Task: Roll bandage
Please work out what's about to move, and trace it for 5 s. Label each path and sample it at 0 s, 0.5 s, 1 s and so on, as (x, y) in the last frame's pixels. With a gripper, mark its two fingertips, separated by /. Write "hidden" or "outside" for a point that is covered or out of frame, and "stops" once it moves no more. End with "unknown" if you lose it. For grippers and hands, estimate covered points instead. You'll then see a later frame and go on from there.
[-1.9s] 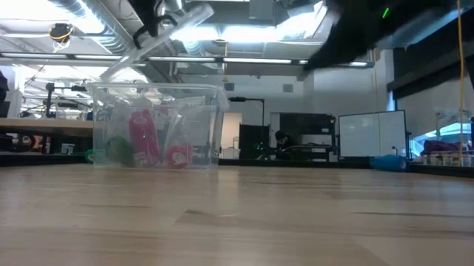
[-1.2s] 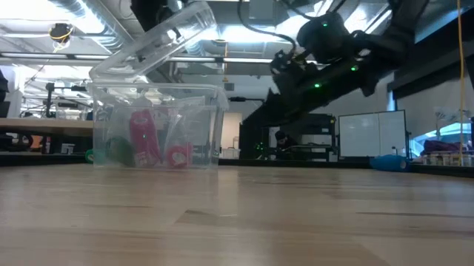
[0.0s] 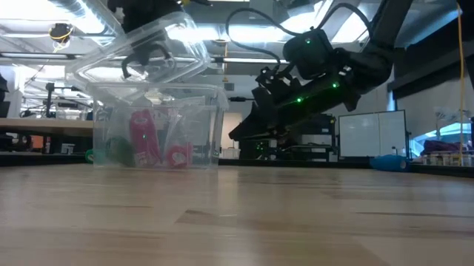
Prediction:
clear plastic bin: (157, 126) (153, 123) (150, 121) (148, 124) (147, 124) (147, 124) (155, 125) (170, 127) (174, 128) stops
clear plastic lid: (138, 58) (146, 68) (153, 78) (147, 82) (146, 81) (146, 81) (155, 85) (172, 93) (176, 94) stops
robot's left gripper: (141, 65)/(141, 65) (163, 83)/(162, 82) (167, 90)/(166, 90) (169, 87)/(165, 85) (172, 44)/(170, 41) (162, 26)/(162, 23) (158, 41)/(158, 38) (158, 41)/(158, 39) (164, 29)/(164, 28) (148, 17)/(148, 17) (139, 19)/(139, 19)
robot's right gripper: (231, 136)/(235, 138) (219, 129)/(223, 133) (210, 136)/(215, 139) (214, 143)/(219, 146) (240, 122)/(244, 124) (220, 33)/(223, 39) (184, 88)/(188, 90) (203, 93)/(207, 94) (252, 50)/(252, 51) (308, 31)/(308, 32) (317, 48)/(317, 48)

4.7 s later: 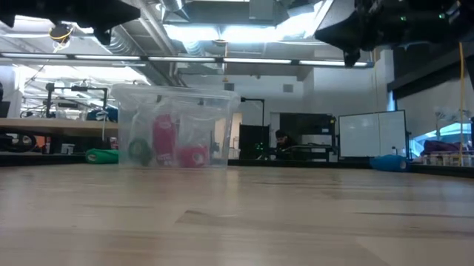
robot's left gripper: (142, 17)/(142, 17) (137, 26)/(137, 25) (132, 45)/(131, 45) (129, 49)/(128, 49) (129, 50)/(129, 49) (129, 50)/(129, 50) (129, 51)/(129, 51) (130, 52)/(130, 52) (130, 53)/(129, 53) (127, 50)/(126, 50) (128, 57)/(128, 56)
robot's right gripper: (315, 33)/(315, 34) (319, 47)/(318, 48) (336, 72)/(335, 74) (344, 76)/(343, 78) (344, 81)/(343, 83) (352, 81)/(352, 82) (358, 83)/(358, 85) (367, 80)/(367, 82) (386, 55)/(385, 57) (387, 58)/(385, 60) (376, 68)/(374, 69)

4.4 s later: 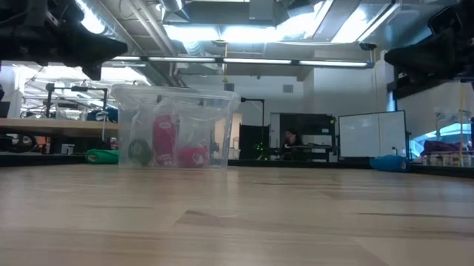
robot's left gripper: (127, 51)/(127, 50) (128, 52)/(128, 52) (127, 66)/(127, 66) stops
robot's right gripper: (386, 61)/(384, 62) (376, 68)/(374, 69) stops

